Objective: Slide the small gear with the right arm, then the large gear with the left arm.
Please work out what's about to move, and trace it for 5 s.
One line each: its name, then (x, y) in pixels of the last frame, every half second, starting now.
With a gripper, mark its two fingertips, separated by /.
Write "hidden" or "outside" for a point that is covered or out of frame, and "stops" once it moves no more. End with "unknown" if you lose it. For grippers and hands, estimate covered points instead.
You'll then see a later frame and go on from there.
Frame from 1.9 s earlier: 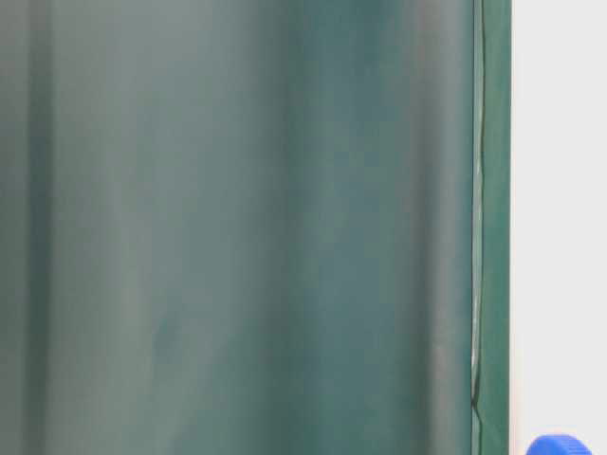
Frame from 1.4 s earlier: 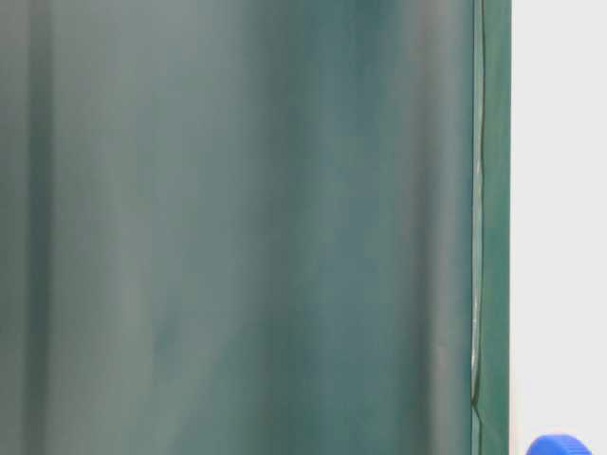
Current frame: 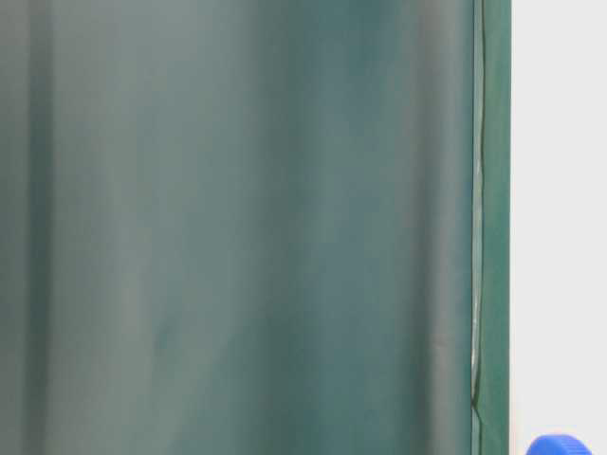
small blue gear: hidden hidden hidden hidden (559, 240) (563, 343) (565, 382) (566, 357) (564, 182) hidden hidden
right gripper: outside outside outside outside (530, 243)/(530, 236) (533, 348)/(533, 342) (534, 389)/(534, 382) (537, 361)/(537, 355) (536, 184)/(536, 178) outside outside

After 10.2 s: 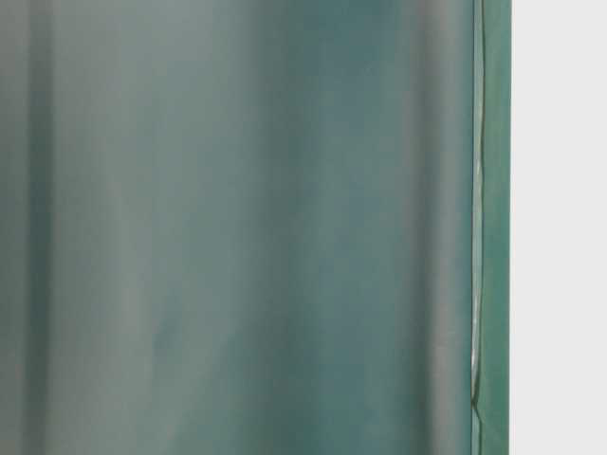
large blue gear: hidden hidden (557, 297) (558, 115) (568, 38) (573, 49) (570, 158) (564, 361) hidden hidden hidden
left gripper: outside outside outside (529, 115)/(527, 108) (546, 26)/(544, 19) (550, 39)/(548, 32) (544, 155)/(542, 148) outside outside outside outside

